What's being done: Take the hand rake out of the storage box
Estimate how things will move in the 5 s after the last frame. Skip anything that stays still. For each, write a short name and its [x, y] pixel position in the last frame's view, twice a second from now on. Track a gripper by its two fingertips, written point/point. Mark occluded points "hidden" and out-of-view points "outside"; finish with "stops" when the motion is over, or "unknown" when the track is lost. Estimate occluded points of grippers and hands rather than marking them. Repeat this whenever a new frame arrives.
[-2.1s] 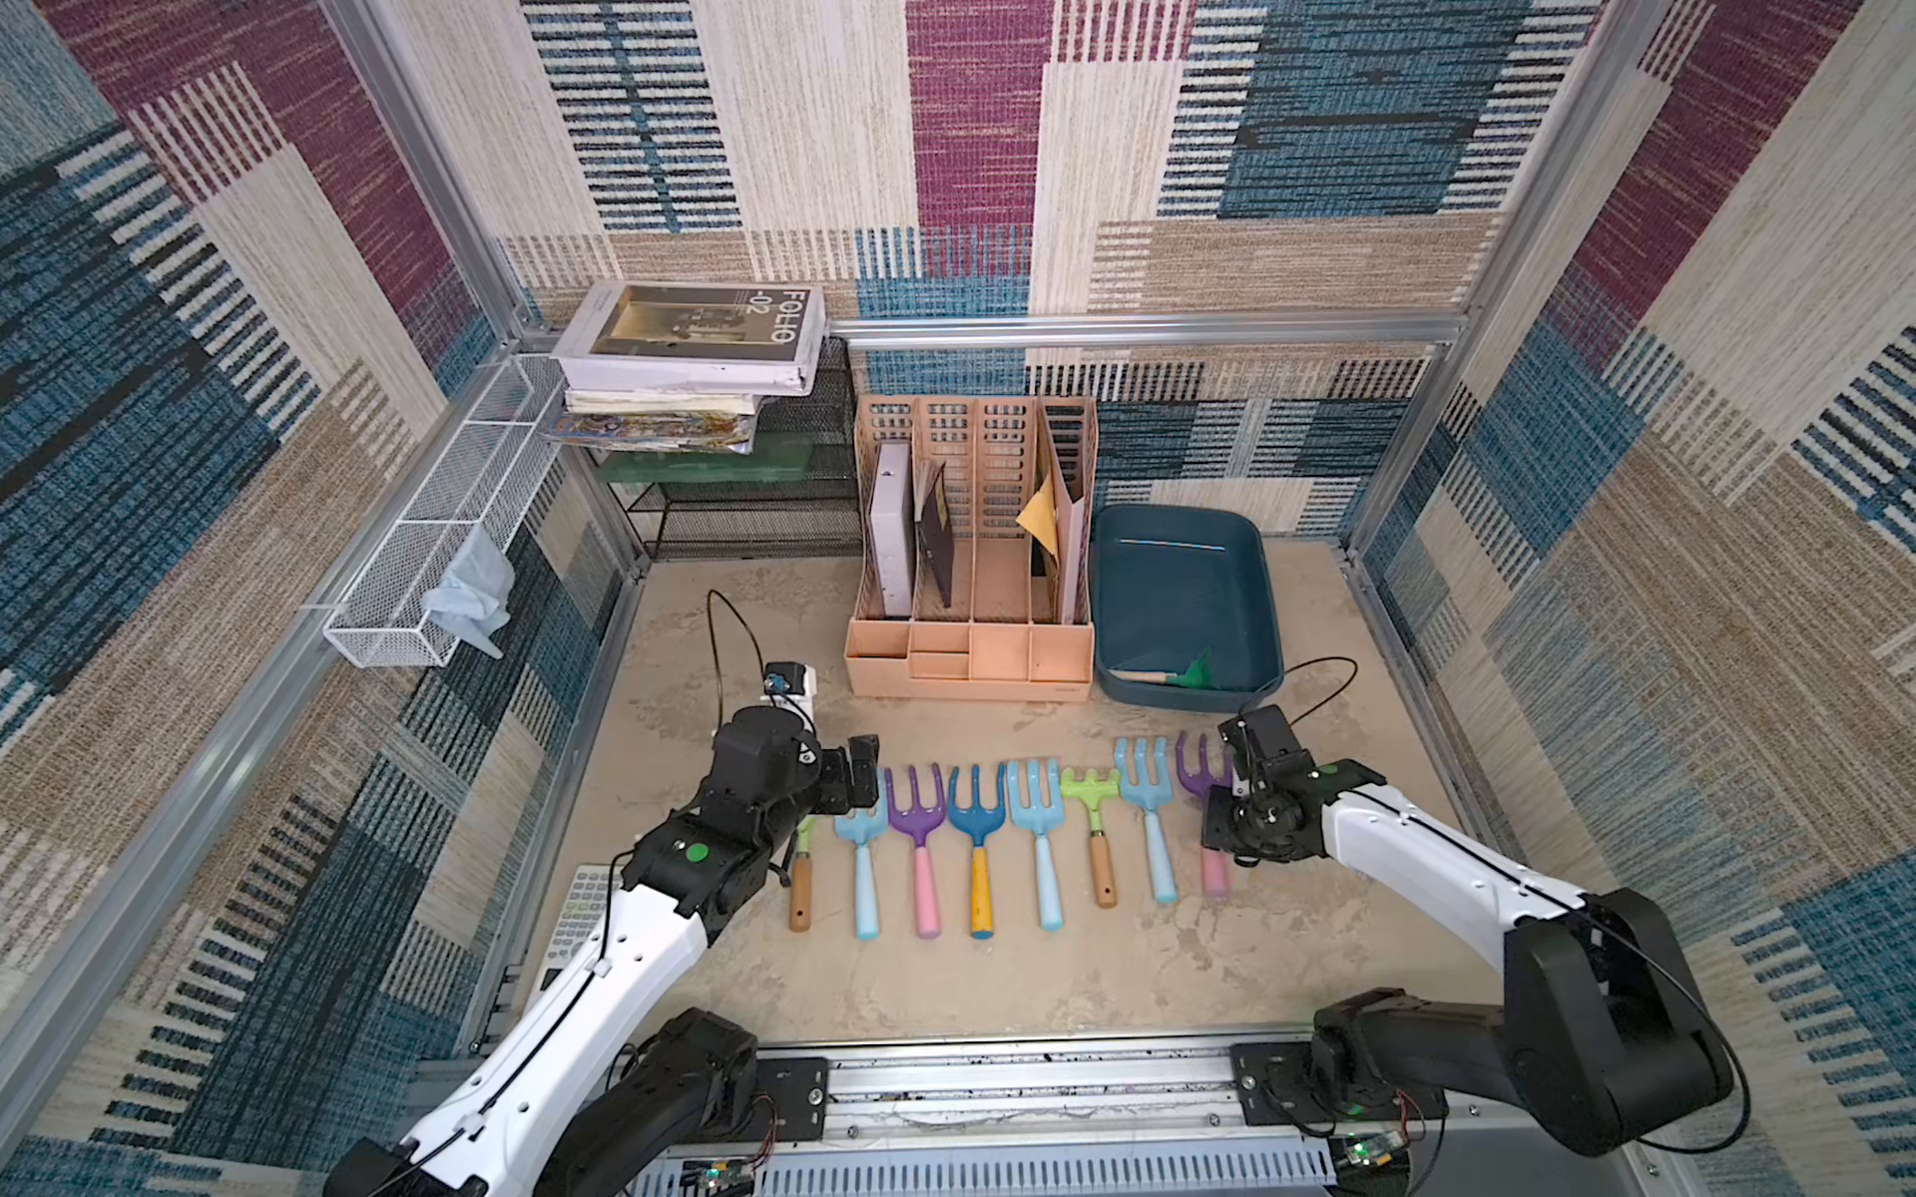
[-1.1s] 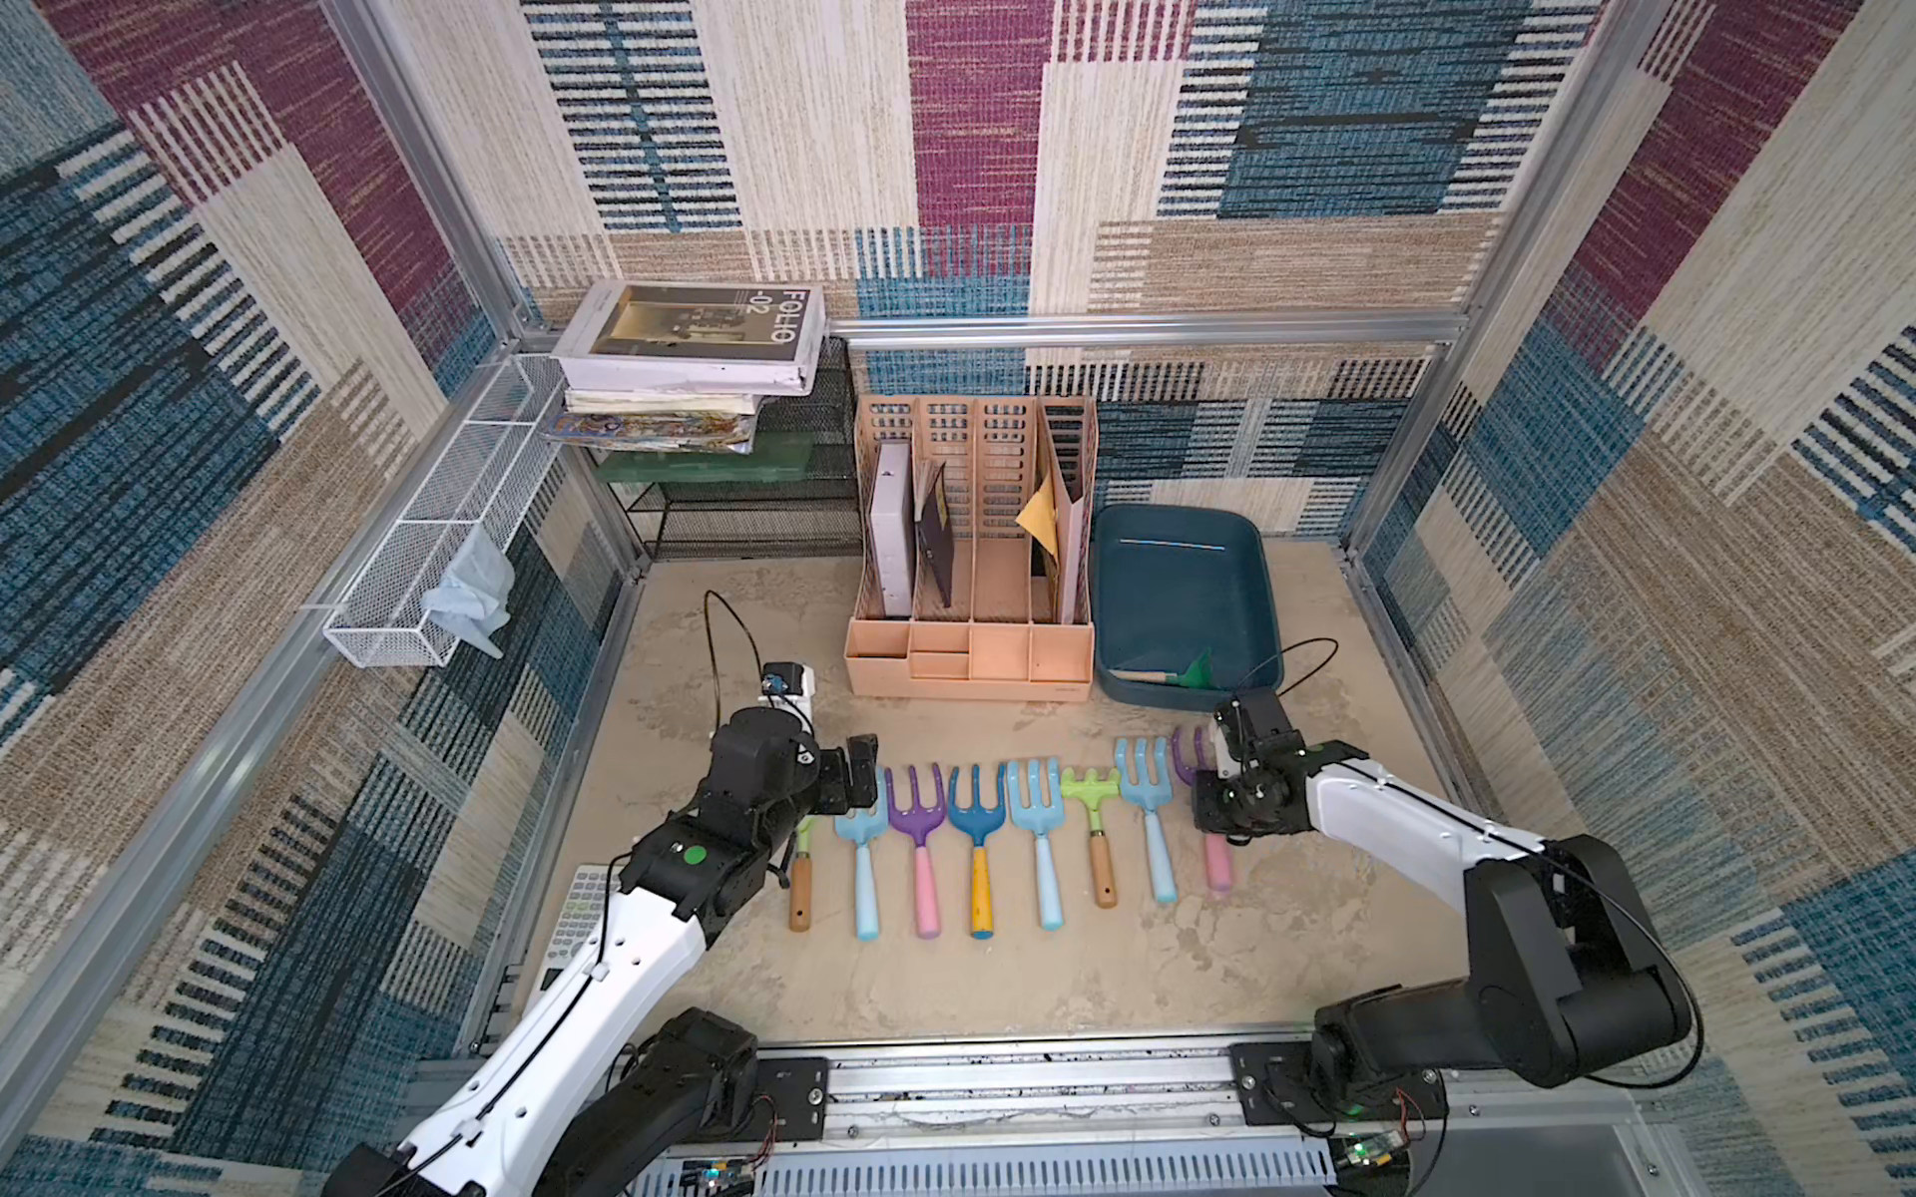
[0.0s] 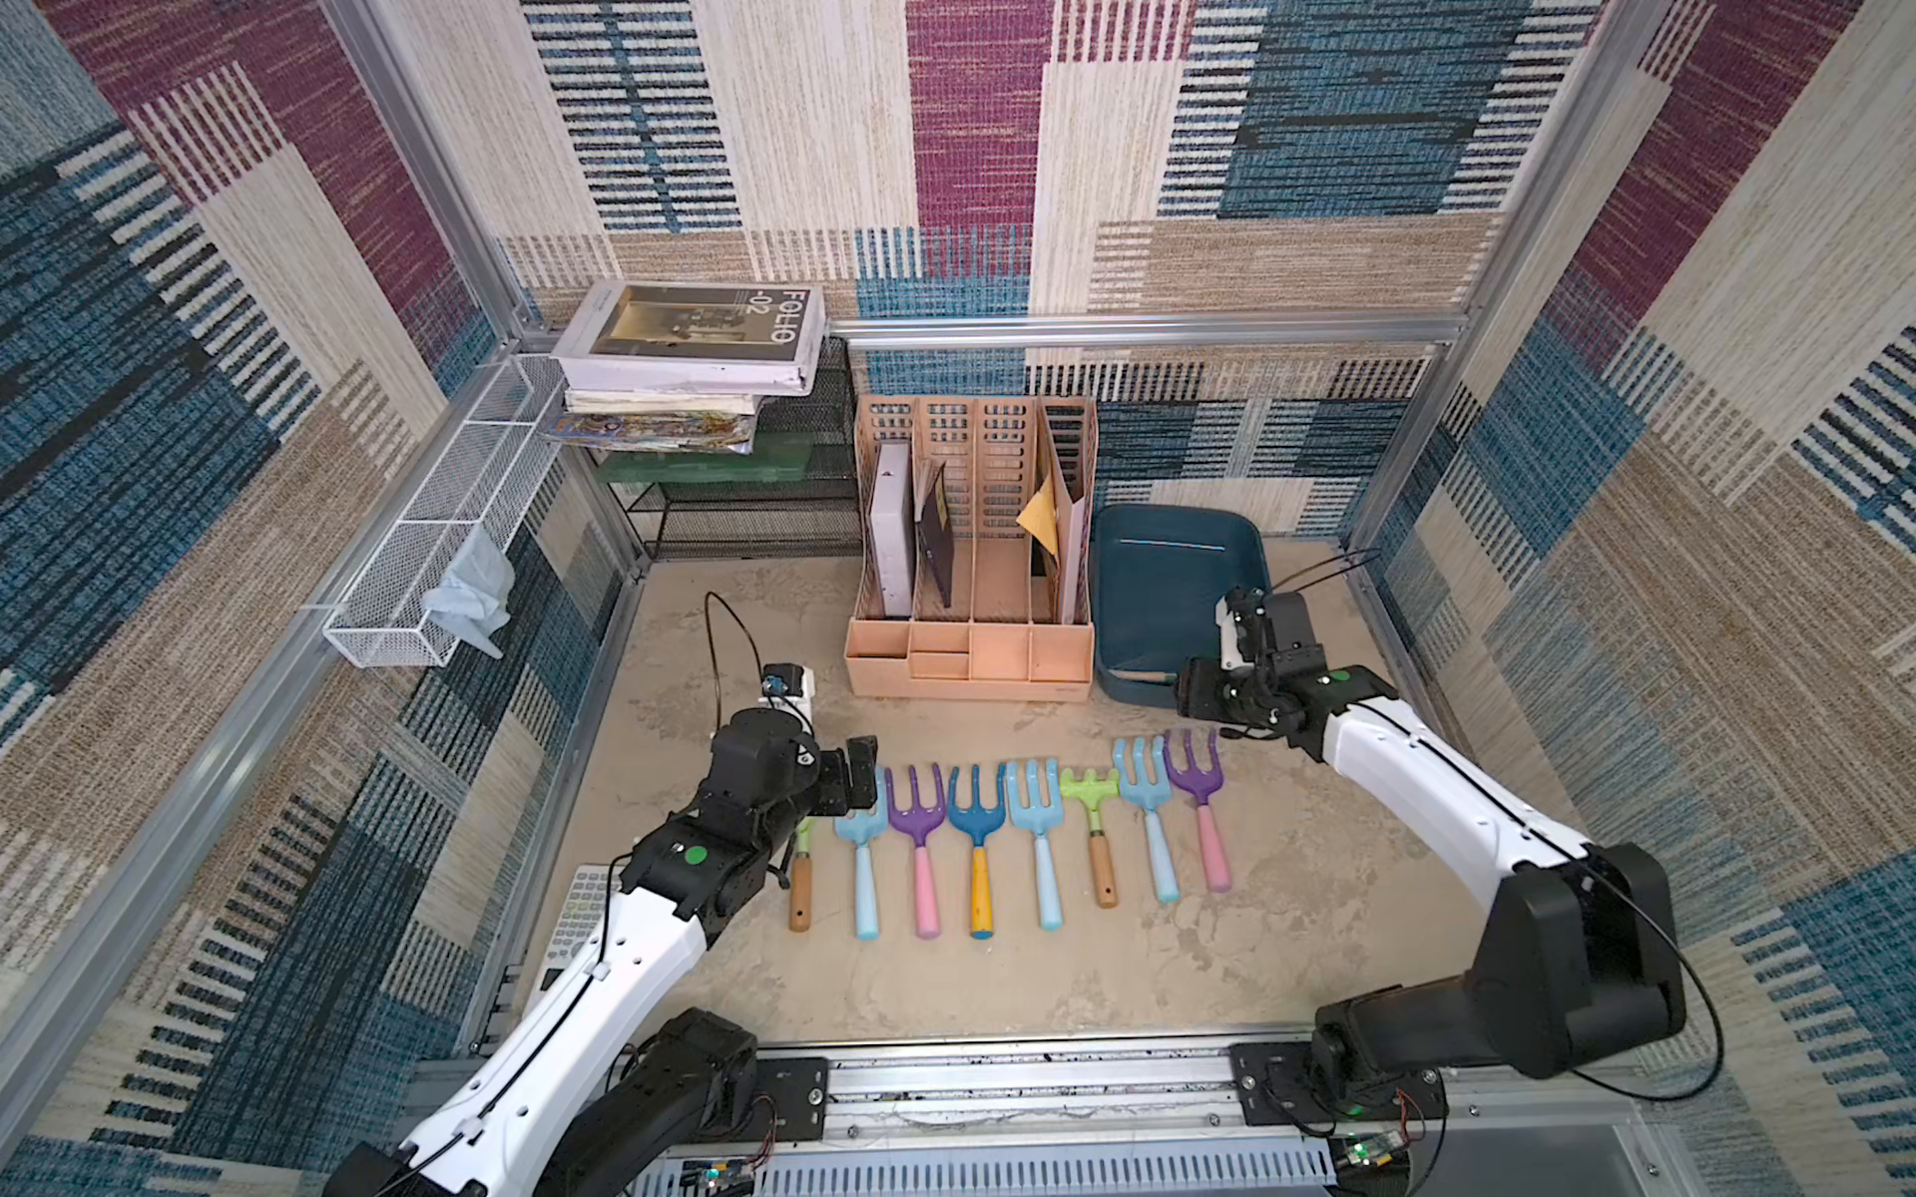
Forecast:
green hand rake with wooden handle: [1168, 676] [1168, 676] [1162, 665] [1174, 640] [1137, 667] [1084, 726] [1072, 721] [1132, 724] [1278, 760] hidden [1282, 758]
left gripper: [868, 742]/[868, 799] [871, 742]/[871, 799] [907, 734]/[894, 793] [937, 724]/[913, 785] [1004, 735]/[968, 783] [1074, 786]/[1044, 811] [1057, 763]/[1039, 781] [1059, 743]/[1037, 766] [1051, 747]/[1014, 784] [1031, 761]/[987, 806] [1021, 763]/[979, 814]
right gripper: [1179, 709]/[1186, 664] [1188, 667]/[1194, 631] [1188, 659]/[1194, 623] [1206, 638]/[1206, 606] [1172, 652]/[1160, 622] [1091, 695]/[1078, 669] [1084, 685]/[1063, 661] [1137, 683]/[1125, 646] [1181, 675]/[1173, 632] [1247, 765]/[1270, 722] [1264, 794]/[1294, 759]

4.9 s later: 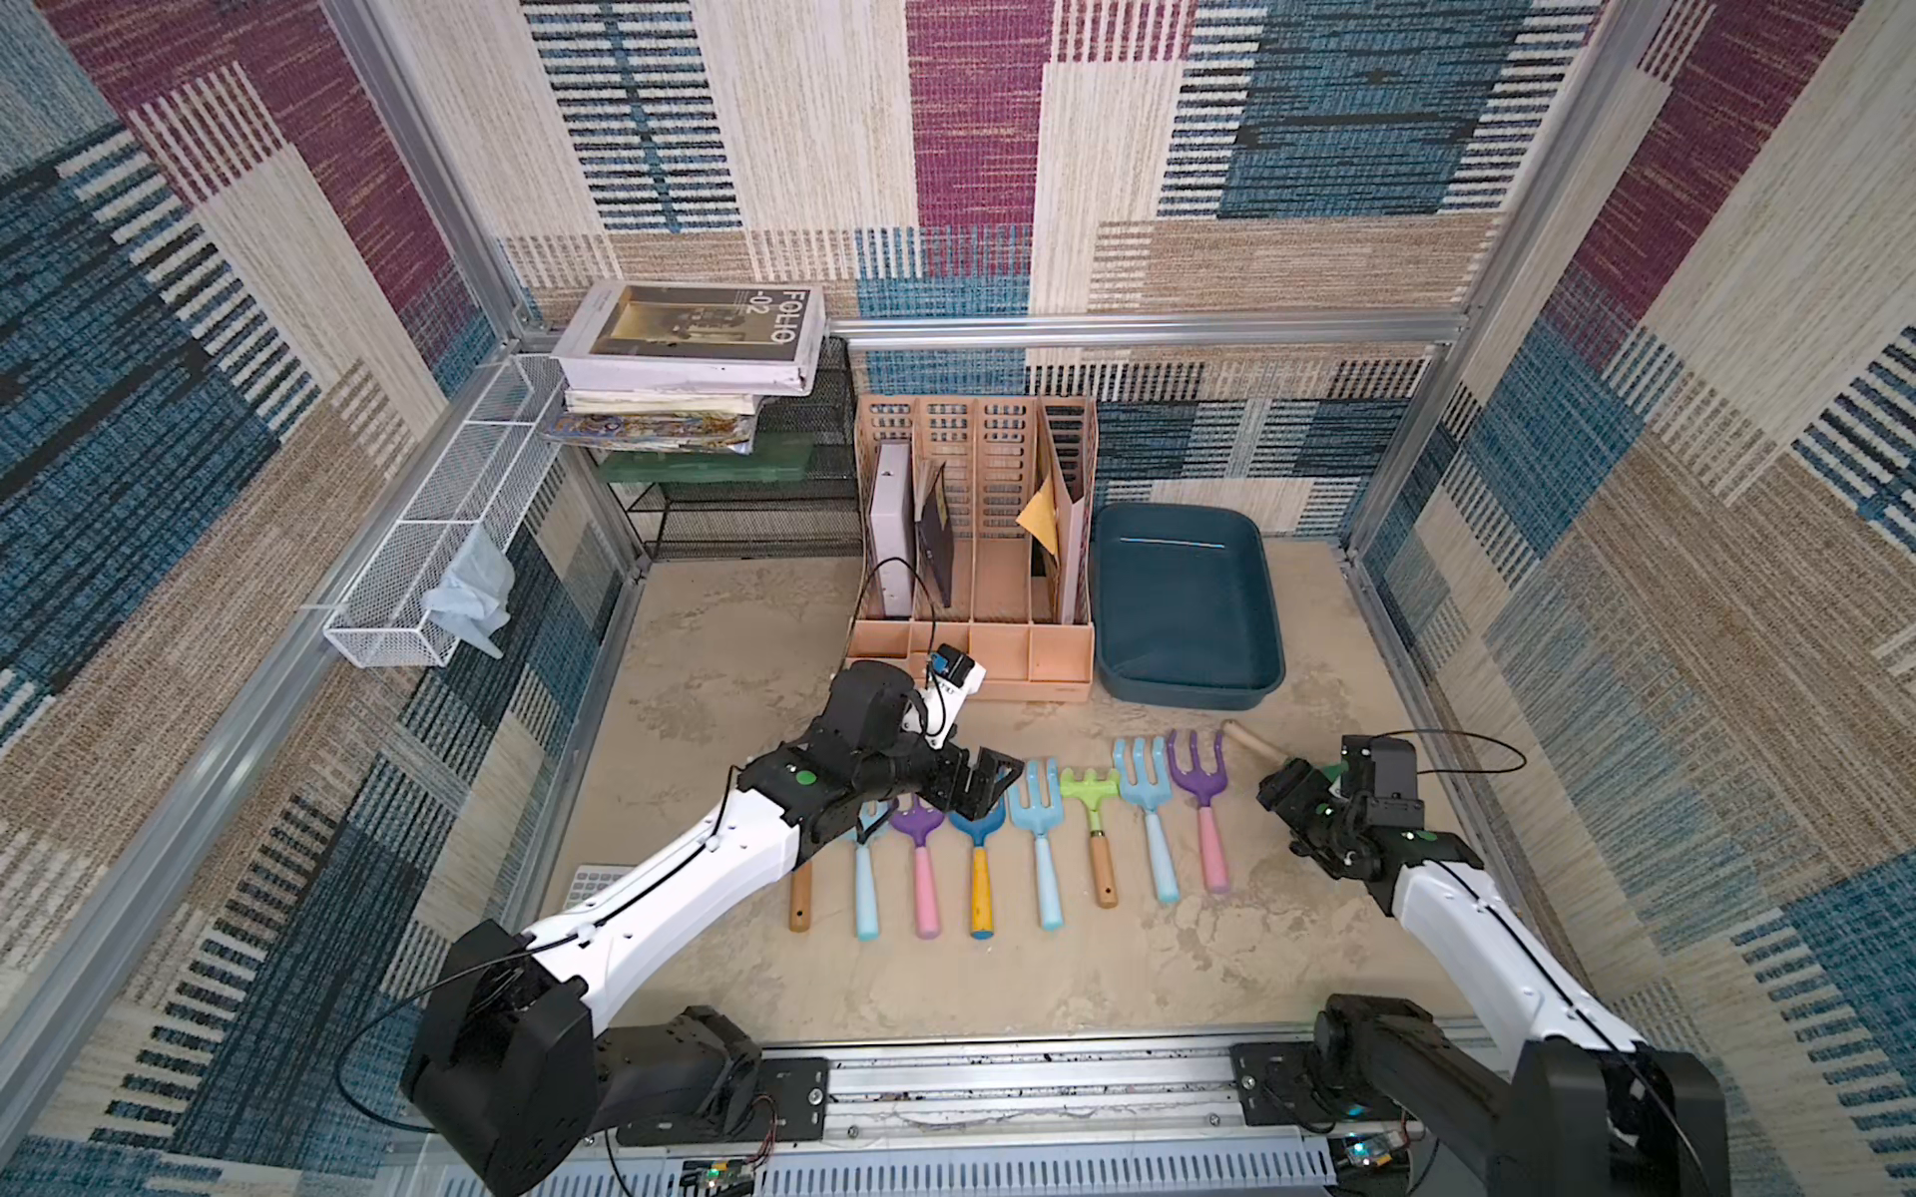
green hand rake with wooden handle: [1281, 760] [1284, 746] [1287, 734] [1296, 733] [1302, 743] [1289, 770] [1277, 796] [1272, 805] [1272, 805] [1278, 800] [1251, 779]
right gripper: [1260, 799]/[1290, 763] [1291, 763]/[1318, 729] [1293, 746]/[1326, 713] [1293, 737]/[1321, 701] [1296, 737]/[1316, 700] [1272, 761]/[1300, 734] [1248, 785]/[1284, 767] [1232, 766]/[1243, 726] [1269, 752]/[1291, 726] [1260, 754]/[1276, 722] [1235, 753]/[1244, 716]

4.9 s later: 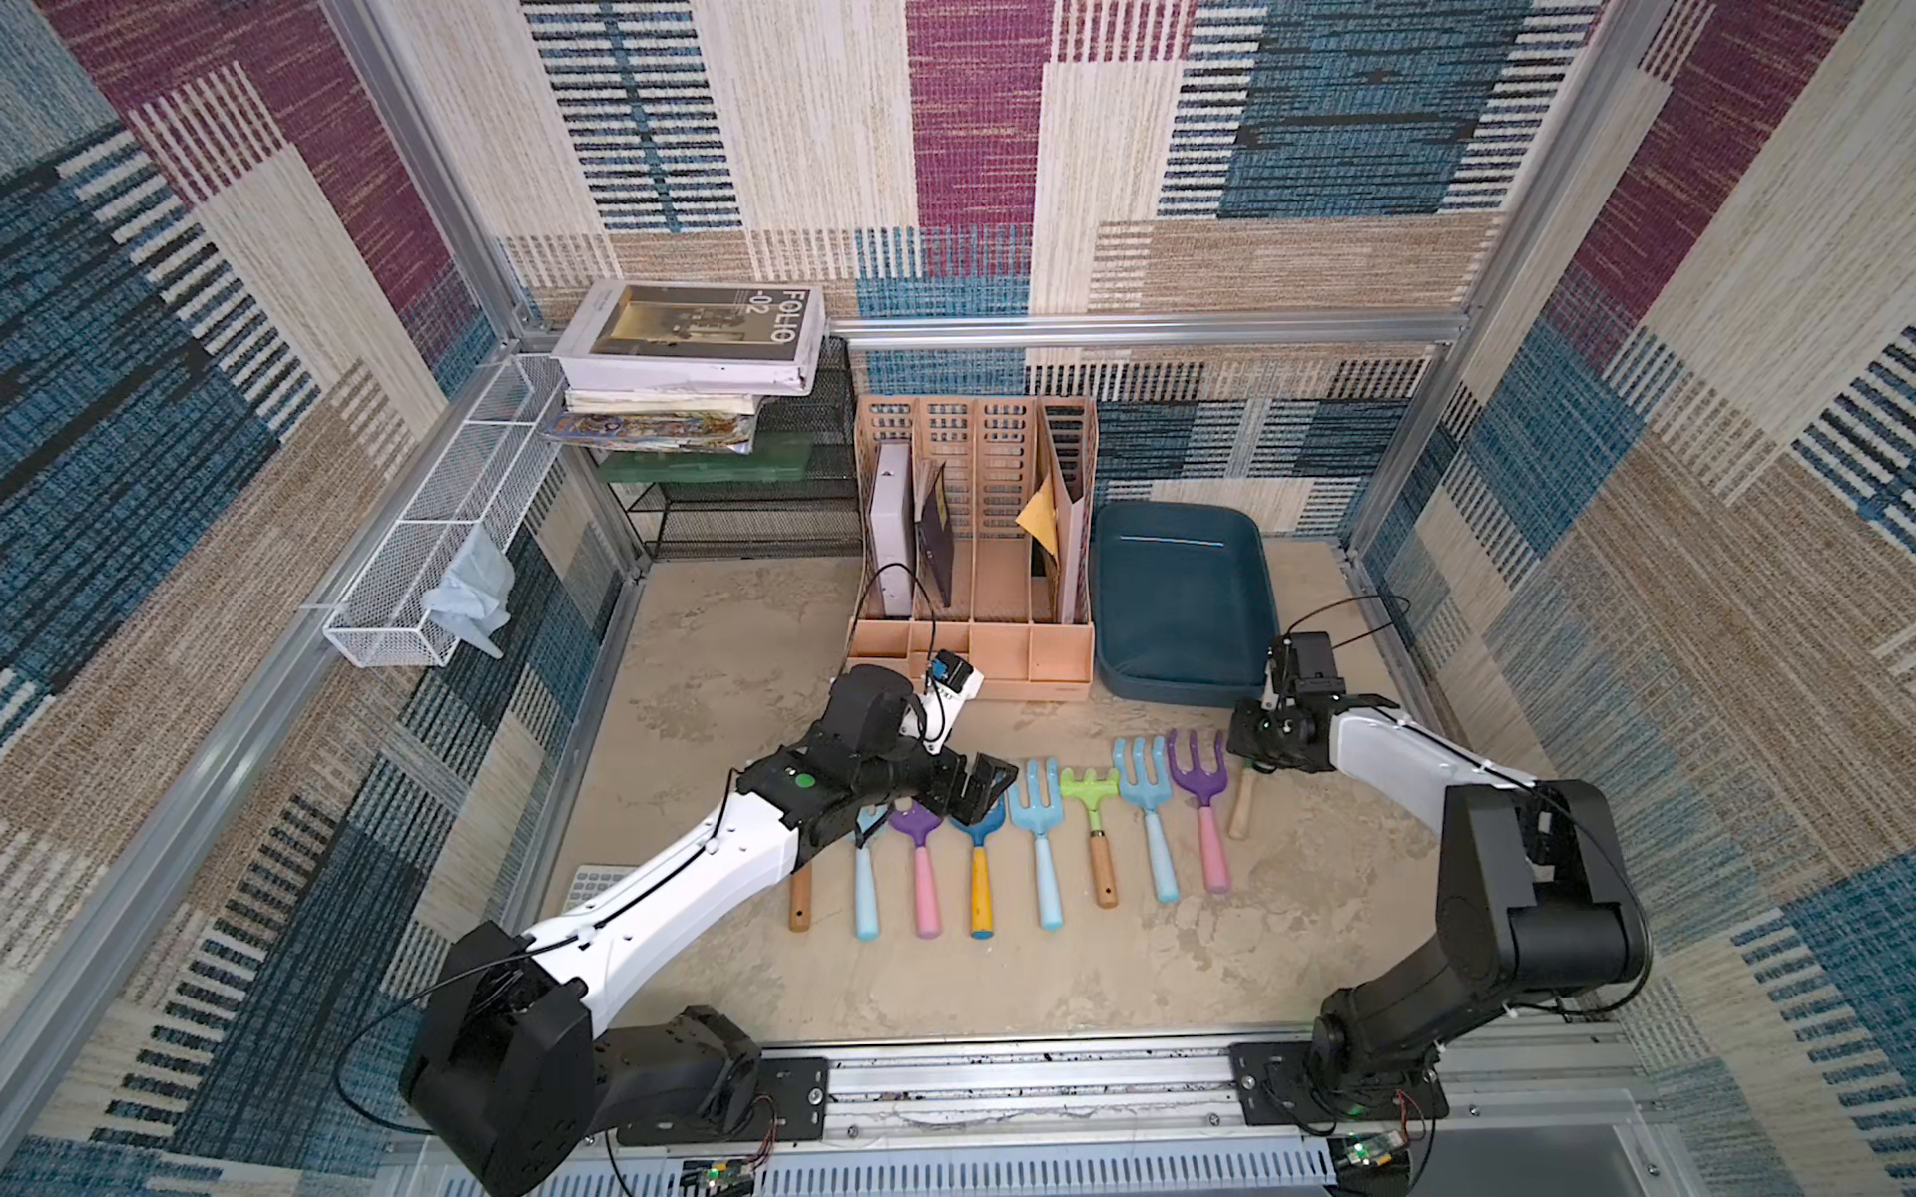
green hand rake with wooden handle: [1248, 778] [1266, 782] [1253, 779] [1251, 778] [1257, 778] [1247, 786] [1251, 796] [1263, 803] [1272, 808] stops
left gripper: [1015, 766]/[976, 817] [1015, 766]/[976, 817] [1015, 766]/[976, 817] [1015, 763]/[976, 817] [1012, 766]/[973, 817] [1012, 768]/[973, 819] [1012, 769]/[973, 820] [1012, 769]/[973, 820] [1012, 769]/[973, 820] [1012, 769]/[973, 820] [898, 718]/[889, 787]
right gripper: [1236, 751]/[1242, 712] [1228, 768]/[1253, 744] [1214, 770]/[1249, 757] [1240, 803]/[1254, 760] [1245, 799]/[1257, 755] [1237, 805]/[1247, 760] [1242, 812]/[1251, 764] [1253, 818]/[1262, 768] [1260, 823]/[1269, 772] [1257, 808]/[1269, 760] [1227, 715]/[1236, 670]

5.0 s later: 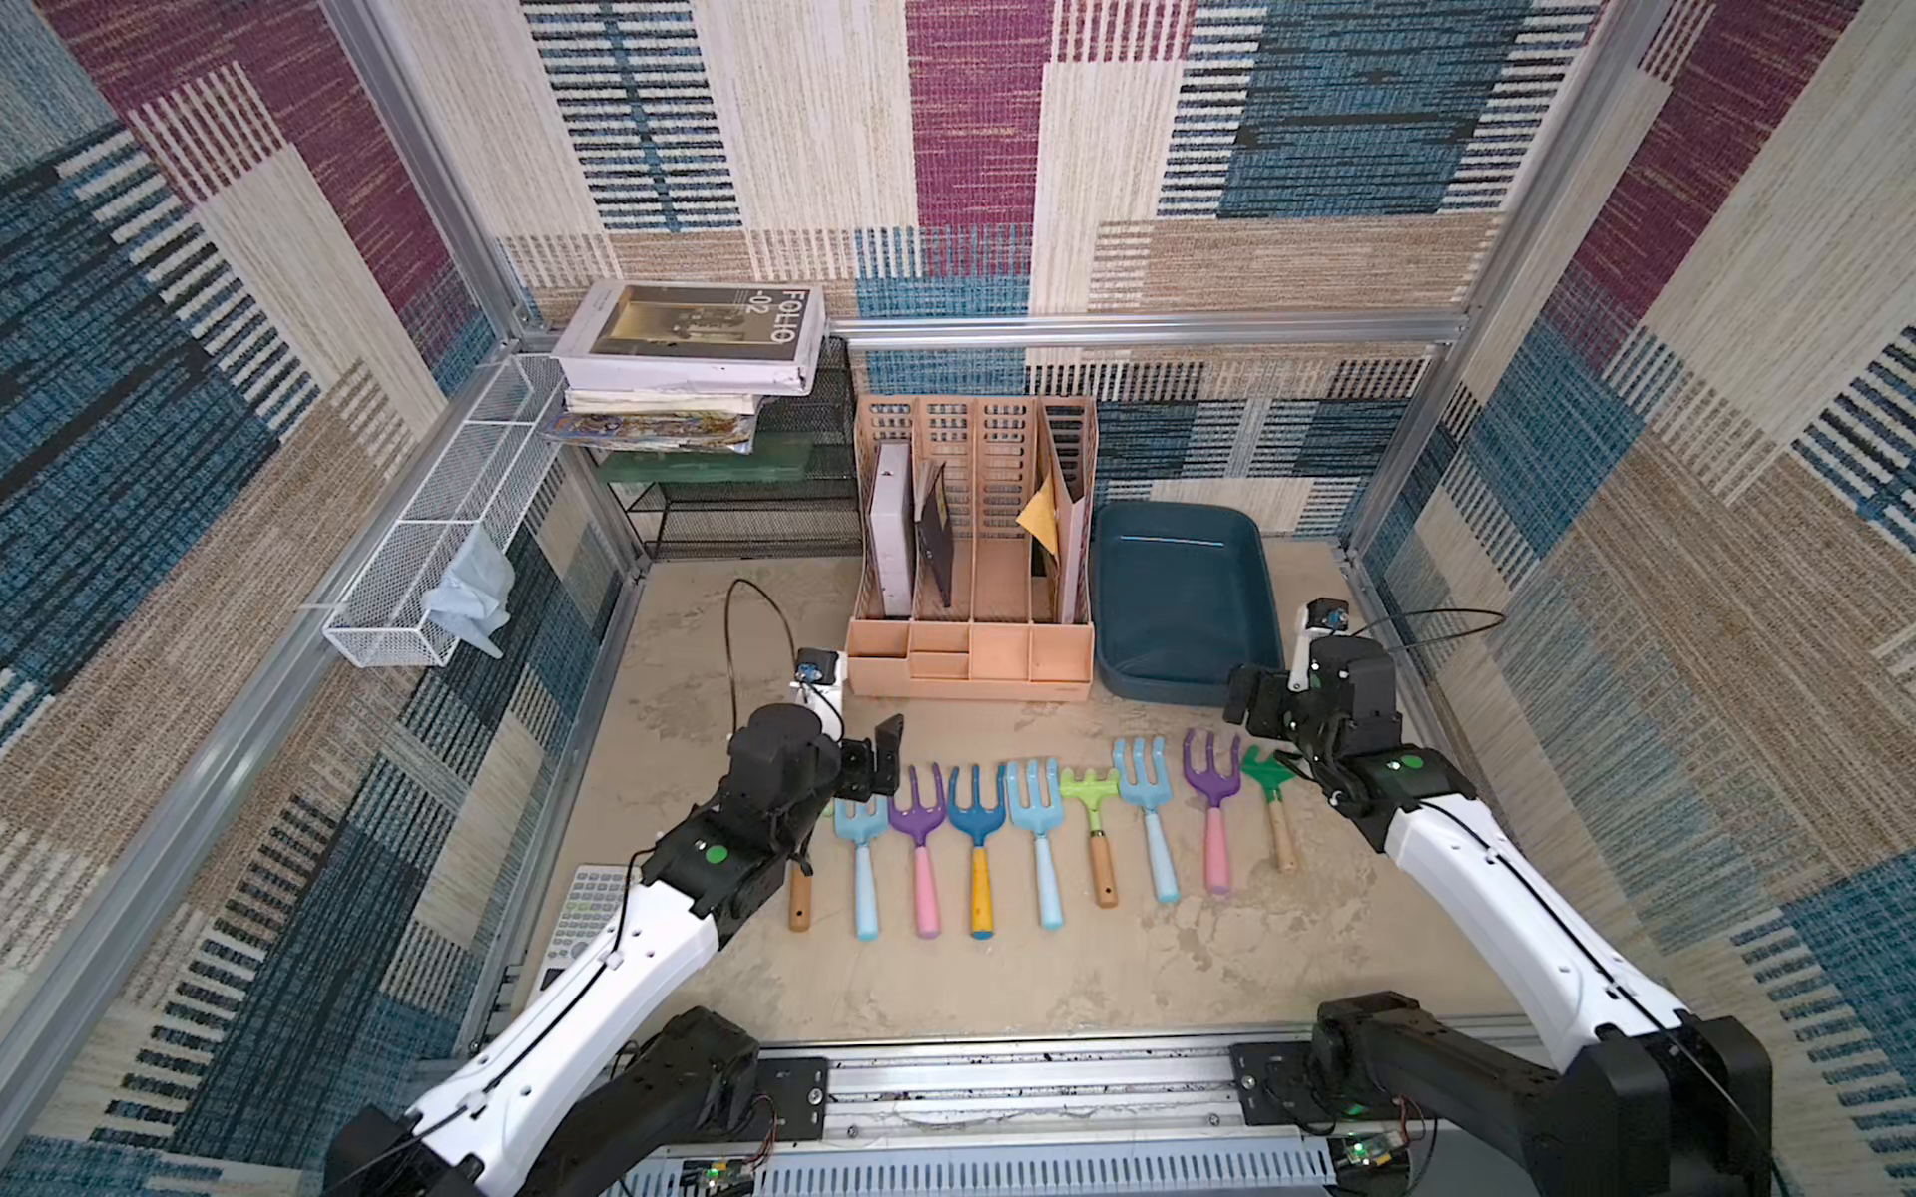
left gripper: [898, 718]/[889, 787] [835, 730]/[838, 799] [837, 732]/[840, 803] [838, 733]/[841, 805] [838, 733]/[841, 805] [838, 733]/[841, 805] [838, 733]/[841, 805] [838, 733]/[841, 805] [794, 736]/[797, 791] [793, 736]/[799, 784] [805, 722]/[809, 775]
right gripper: [1227, 715]/[1236, 670] [1174, 784]/[1179, 736] [1165, 786]/[1171, 736] [1168, 784]/[1175, 734] [1195, 776]/[1206, 729] [1198, 763]/[1209, 720] [1183, 755]/[1194, 713] [1179, 751]/[1191, 710] [1266, 734]/[1281, 684] [1233, 769]/[1243, 719] [1235, 765]/[1244, 712]

